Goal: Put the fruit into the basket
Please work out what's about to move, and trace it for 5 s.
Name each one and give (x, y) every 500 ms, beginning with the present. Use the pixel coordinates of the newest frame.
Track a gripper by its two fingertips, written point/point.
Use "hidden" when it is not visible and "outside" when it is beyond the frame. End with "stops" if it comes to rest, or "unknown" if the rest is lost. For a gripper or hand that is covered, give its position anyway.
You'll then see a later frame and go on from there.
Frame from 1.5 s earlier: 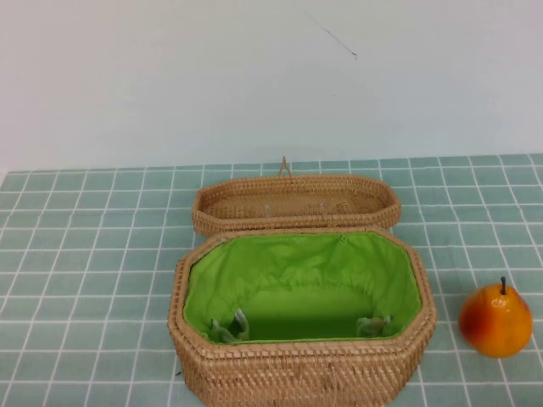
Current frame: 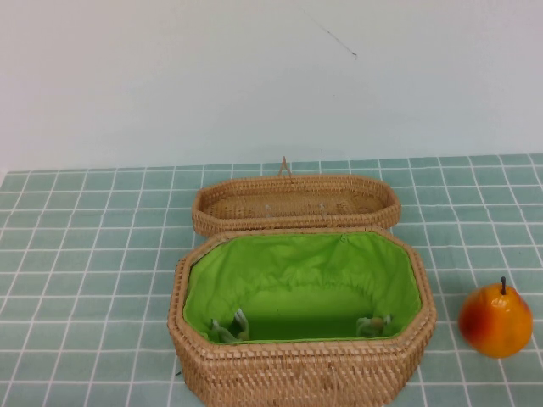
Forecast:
orange-red pear: (495, 321) (495, 321) (495, 321) (495, 321) (495, 321) (495, 321) (495, 321) (495, 321) (495, 321) (495, 321) (483, 318)
black robot gripper: outside outside outside outside outside outside outside outside (533, 216)/(523, 284) (497, 252)/(501, 312) (471, 274)/(474, 333)

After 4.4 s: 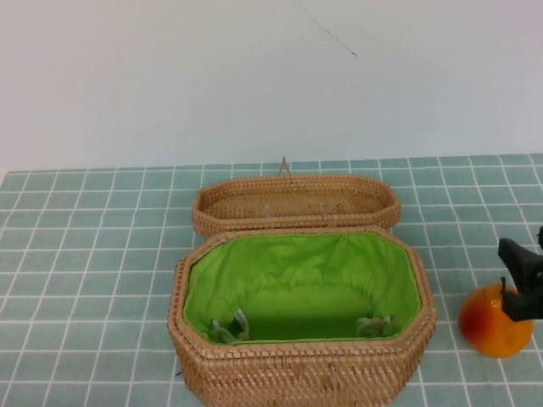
orange-red pear: (495, 321) (495, 321) (432, 307) (369, 293) (316, 293) (279, 313) stops
black robot gripper: (501, 245)/(506, 307) (484, 277)/(482, 334) (420, 263)/(440, 329) (357, 249)/(399, 323) (334, 222)/(388, 305) (371, 176)/(422, 267) outside outside outside outside outside

